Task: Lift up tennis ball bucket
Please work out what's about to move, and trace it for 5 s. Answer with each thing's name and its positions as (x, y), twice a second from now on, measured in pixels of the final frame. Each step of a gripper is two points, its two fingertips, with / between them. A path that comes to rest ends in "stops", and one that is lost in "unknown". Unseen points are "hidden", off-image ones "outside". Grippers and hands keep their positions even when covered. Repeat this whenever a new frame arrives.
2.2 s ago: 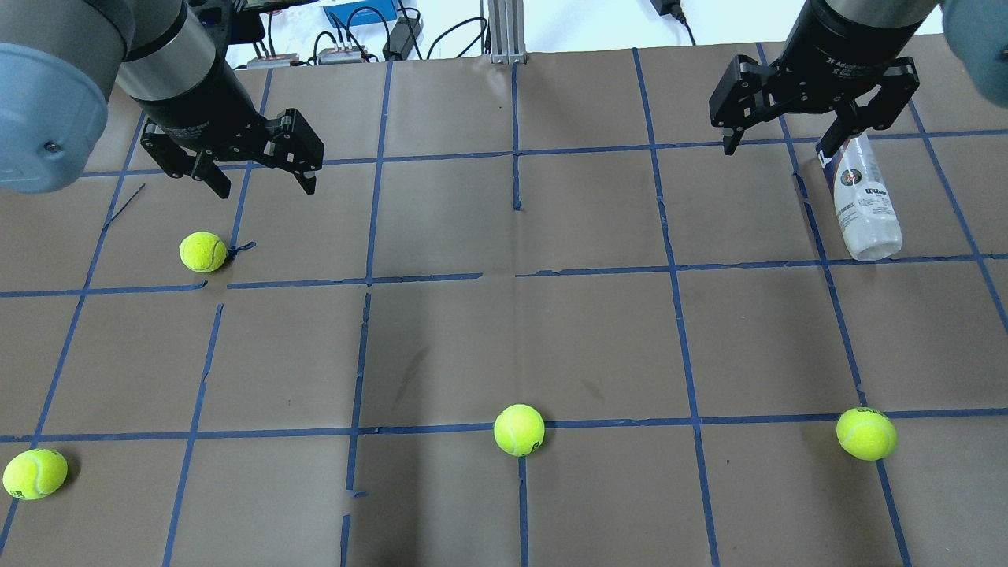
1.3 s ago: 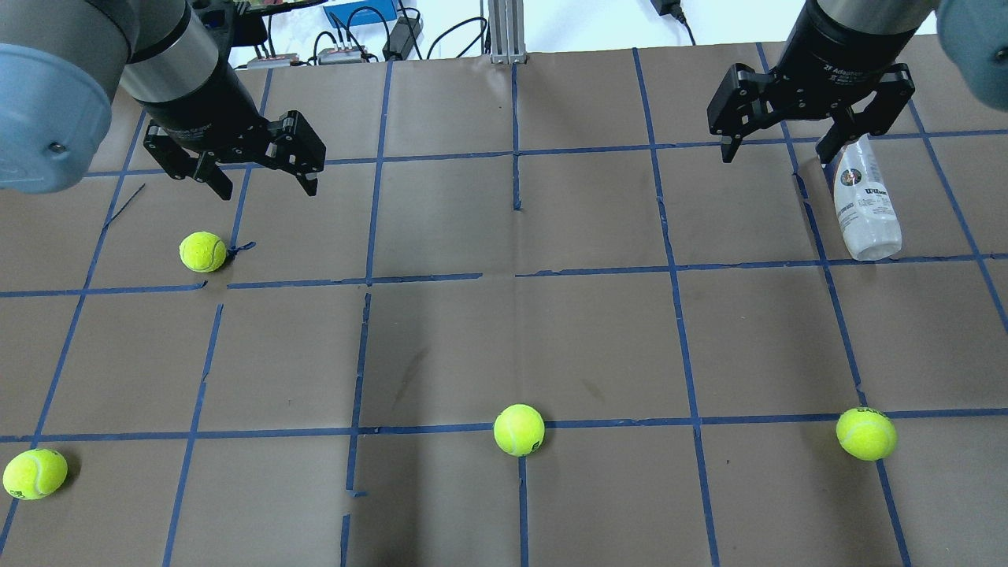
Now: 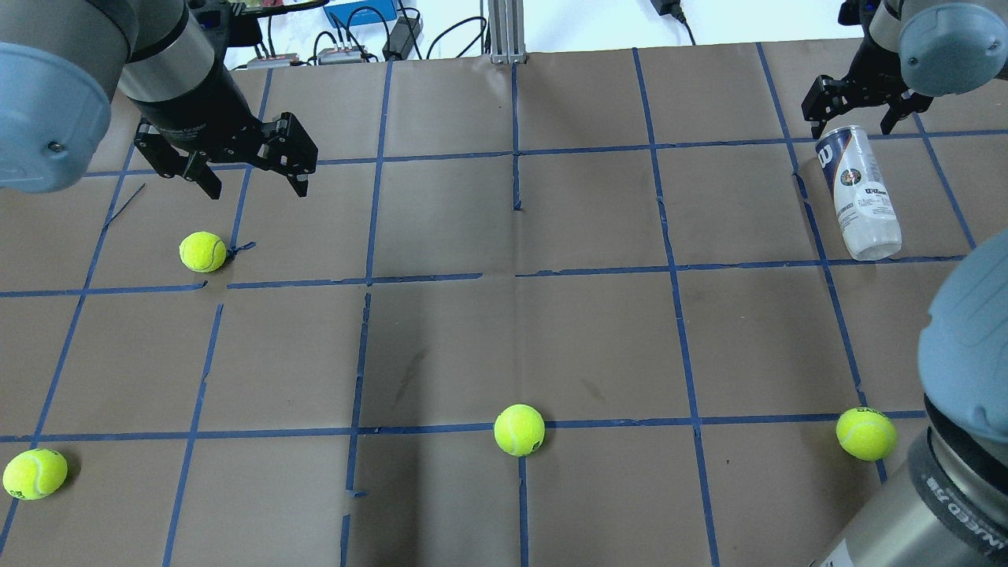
white and navy tennis ball can: (860, 194) (860, 194) (860, 194) (862, 193) (868, 174) (773, 155) (620, 172) (508, 204) (475, 231) (477, 241) (477, 241)
robot's right gripper: (821, 132)/(885, 128) (833, 152)/(891, 147) (826, 171)/(881, 165) (827, 169)/(873, 165) (846, 145)/(870, 141) (764, 131)/(781, 122) (581, 157)/(594, 139) (455, 211)/(462, 189) (449, 248)/(449, 225) (455, 258)/(455, 220) (457, 235)/(460, 179)

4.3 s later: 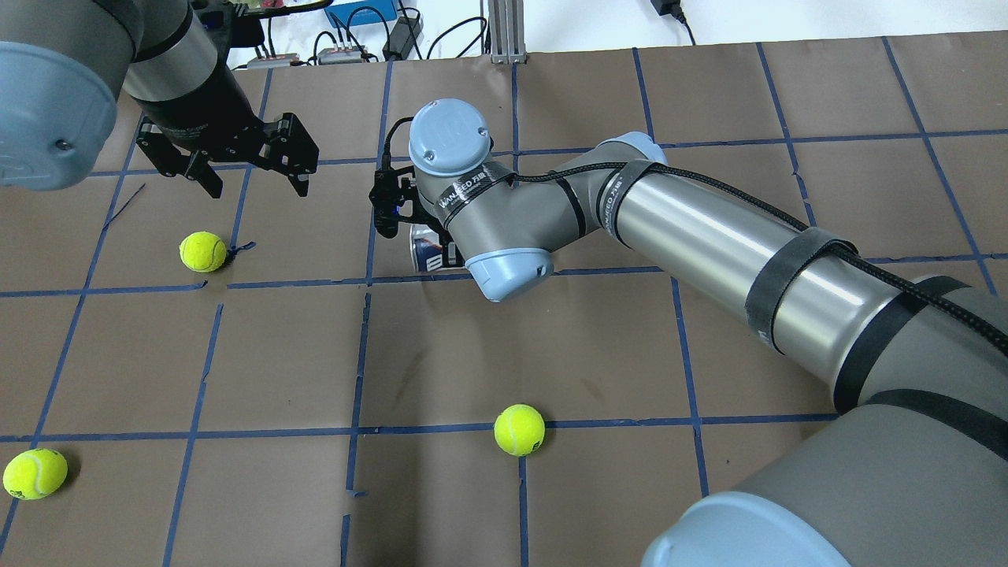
robot's left gripper: (222, 191)/(301, 190) (222, 192)/(301, 190) (222, 192)/(301, 190) (222, 192)/(301, 191) (228, 200)/(306, 198) (276, 220)/(344, 212) (341, 211)/(390, 188) (385, 221)/(420, 193) (417, 242)/(445, 210) (426, 251)/(451, 218) (438, 228)/(451, 211)
robot's right gripper: (453, 253)/(453, 226) (456, 255)/(456, 202) (480, 189)/(490, 133) (609, 91)/(650, 39) (723, 93)/(795, 70) (712, 144)/(799, 141) (712, 171)/(798, 170) (714, 174)/(798, 174) stops

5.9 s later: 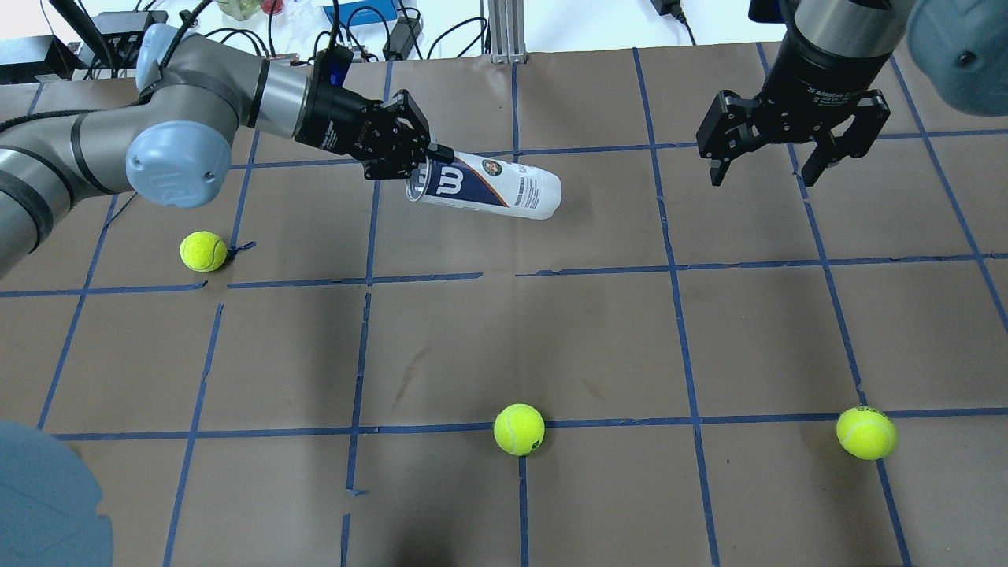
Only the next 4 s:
white and navy tennis ball can: (484, 186) (433, 163) (414, 154) (423, 158) (432, 161) stops
robot's left gripper: (450, 164)/(452, 161) (425, 137)/(428, 135) (420, 129)/(423, 130) (436, 145)/(439, 146) (445, 149)/(448, 151) (440, 147)/(457, 158) (417, 120)/(463, 145) (306, 139)/(365, 154) (231, 184)/(299, 182)

